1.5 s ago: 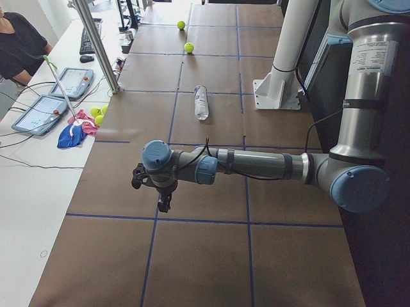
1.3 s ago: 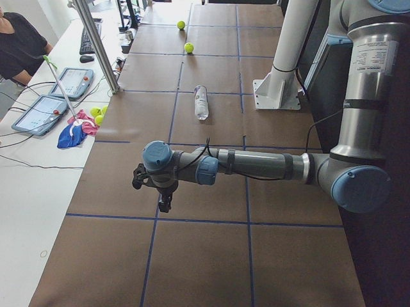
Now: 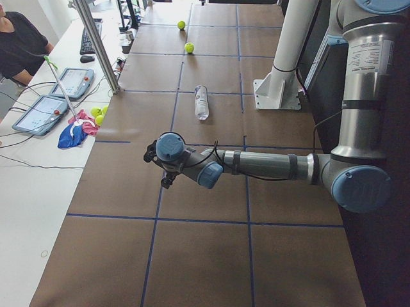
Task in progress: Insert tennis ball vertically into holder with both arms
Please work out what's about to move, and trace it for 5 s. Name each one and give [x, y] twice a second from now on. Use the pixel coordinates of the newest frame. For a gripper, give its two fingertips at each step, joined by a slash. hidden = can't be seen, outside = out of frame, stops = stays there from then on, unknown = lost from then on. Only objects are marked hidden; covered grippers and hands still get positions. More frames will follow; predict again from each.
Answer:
robot's left gripper: [171, 185]/[182, 167] [164, 155]/[178, 141] [168, 125]/[183, 116] [185, 104]/[199, 96] [190, 86]/[204, 81] [193, 85]/[207, 84] [197, 85]/[211, 86] [197, 87]/[211, 89] [197, 89]/[210, 92] [196, 92]/[210, 94] [195, 94]/[208, 97]

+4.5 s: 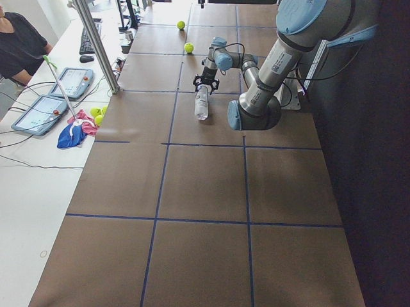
clear tennis ball can: [202, 103] [202, 103] [202, 103] [201, 99] [197, 85] [194, 73] [194, 63] [195, 66] [196, 71] [198, 74] [199, 77]
robot's left gripper: [196, 92]/[210, 95] [195, 94]/[208, 97] [195, 96]/[207, 99] [195, 96]/[206, 98] [189, 80]/[200, 83] [186, 60]/[197, 60] [185, 49]/[196, 46] [186, 56]/[197, 51] [188, 61]/[199, 56] [190, 67]/[200, 62] [190, 68]/[201, 63]
robot's right gripper: [203, 8]/[200, 3] [203, 8]/[200, 3] [203, 8]/[200, 4] [203, 9]/[200, 4] [203, 9]/[200, 4] [202, 9]/[200, 4] [198, 15]/[196, 11] [194, 21]/[192, 18] [188, 26]/[187, 22] [185, 33]/[184, 27] [187, 38]/[185, 33]

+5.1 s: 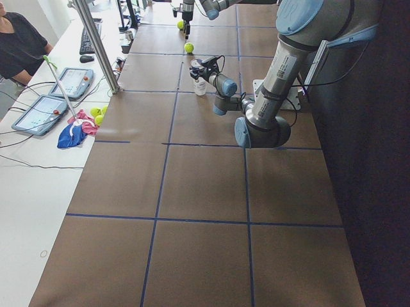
yellow tennis ball: [189, 47] [189, 47] [189, 47] [189, 46] [190, 42] [193, 40] [199, 46] [197, 52] [198, 62] [201, 74] [203, 87]
robot's right gripper: [187, 39]/[185, 33] [189, 46]/[187, 41] [191, 51]/[188, 44] [189, 51]/[187, 46] [185, 46]/[184, 42] [194, 41]/[194, 39] [196, 49]/[198, 47] [193, 56]/[195, 54] [194, 58]/[195, 55] [194, 57]/[196, 53] [189, 50]/[190, 45]

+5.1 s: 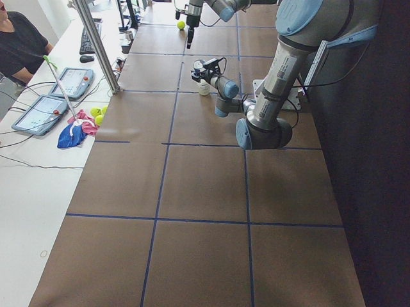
yellow tennis ball: [181, 25] [181, 25] [181, 25] [181, 25] [181, 25] [181, 25] [180, 24] [178, 22] [176, 21] [187, 32] [198, 45]
robot's right gripper: [188, 48]/[189, 43] [185, 36]/[184, 30] [180, 30]/[179, 22] [180, 22]/[178, 14] [182, 24]/[179, 17] [183, 26]/[179, 18] [183, 27]/[180, 19] [182, 28]/[179, 22] [178, 25]/[175, 19] [187, 30]/[185, 25] [203, 47]/[203, 44]

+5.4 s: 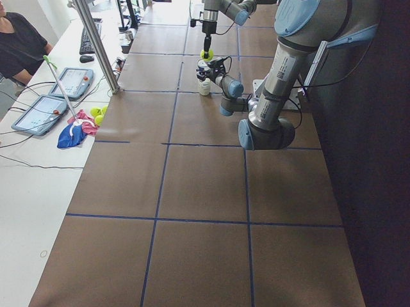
yellow tennis ball: [207, 55] [206, 56] [205, 62] [205, 70] [204, 78] stops
robot's left gripper: [197, 70]/[209, 63] [197, 70]/[209, 64] [198, 70]/[210, 64] [198, 69]/[210, 62] [198, 62]/[211, 55] [194, 55]/[207, 49] [185, 49]/[198, 42] [167, 55]/[179, 45] [149, 73]/[159, 61] [135, 107]/[144, 93] [135, 146]/[143, 130]
robot's right gripper: [205, 58]/[206, 55] [204, 60]/[205, 58] [203, 59]/[204, 56] [201, 57]/[203, 54] [193, 47]/[195, 45] [182, 30]/[186, 29] [177, 19]/[180, 18] [174, 13]/[178, 12] [172, 10]/[176, 9] [170, 8]/[173, 6] [169, 3]/[171, 1]

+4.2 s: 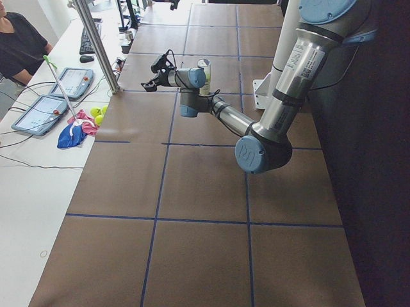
robot's left gripper: [142, 85]/[152, 73] [133, 122]/[141, 107] [140, 163]/[147, 145] [144, 191]/[152, 171] [157, 204]/[161, 182] [164, 215]/[169, 193] [171, 225]/[178, 203] [174, 227]/[180, 204] [175, 227]/[181, 205] [174, 225]/[180, 203] [167, 217]/[176, 196]
robot's right gripper: [172, 9]/[175, 8] [169, 5]/[171, 3] [171, 2]/outside [179, 2]/outside [192, 6]/[191, 1] [198, 6]/[197, 1] [198, 6]/[198, 1] stops

